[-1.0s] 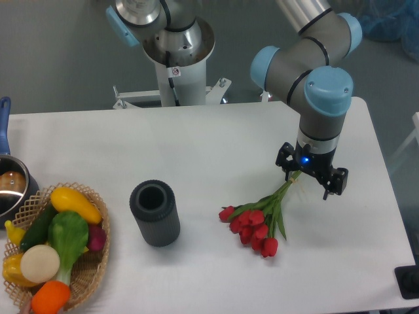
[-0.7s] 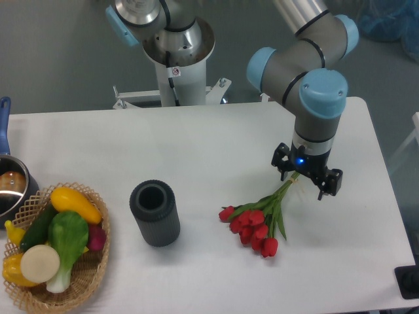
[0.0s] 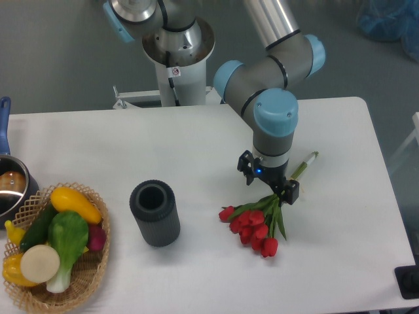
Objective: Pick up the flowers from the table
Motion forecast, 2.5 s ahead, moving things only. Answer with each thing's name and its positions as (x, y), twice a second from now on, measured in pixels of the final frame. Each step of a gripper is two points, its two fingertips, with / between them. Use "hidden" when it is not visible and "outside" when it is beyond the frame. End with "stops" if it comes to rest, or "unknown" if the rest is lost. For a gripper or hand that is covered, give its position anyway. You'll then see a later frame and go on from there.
bunch of red tulips: (263, 216) (263, 216) (263, 216) (261, 213) (265, 211) (272, 211)
gripper: (280, 203)/(251, 183) (276, 202)/(247, 183) (276, 208)/(247, 189) (262, 203)/(259, 201) (269, 200)/(268, 200) (286, 199)/(285, 199)

